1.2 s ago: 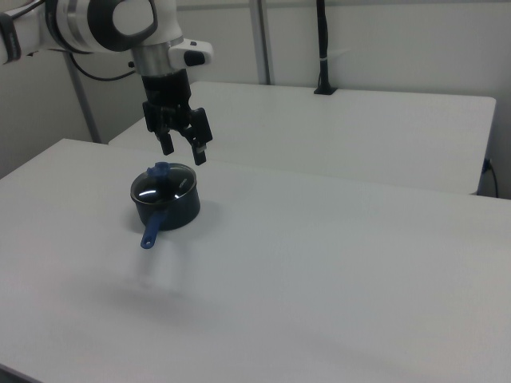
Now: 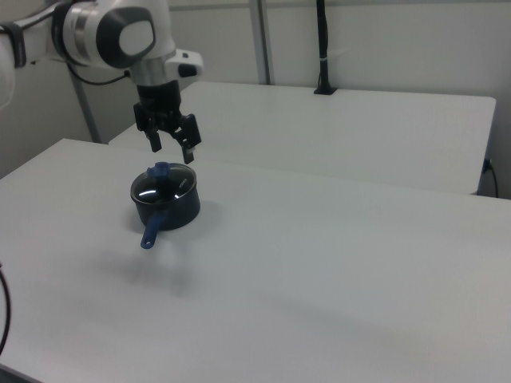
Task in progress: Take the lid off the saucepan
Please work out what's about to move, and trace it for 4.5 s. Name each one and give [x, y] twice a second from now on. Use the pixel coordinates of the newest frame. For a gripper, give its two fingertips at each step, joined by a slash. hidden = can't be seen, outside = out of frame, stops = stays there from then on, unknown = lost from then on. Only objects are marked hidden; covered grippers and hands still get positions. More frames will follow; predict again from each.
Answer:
glass lid with blue knob: [164, 183] [164, 183] [164, 182] [166, 177] [172, 182] [193, 220] [214, 258] [215, 276] stops
black robot gripper: [157, 151]/[188, 163] [152, 157]/[177, 167] [148, 163]/[167, 171] [150, 165]/[166, 171] [156, 174]/[170, 180] [176, 211]/[194, 218] [197, 248]/[217, 256] [195, 265]/[219, 275] [179, 233]/[213, 243] [138, 181]/[175, 188]

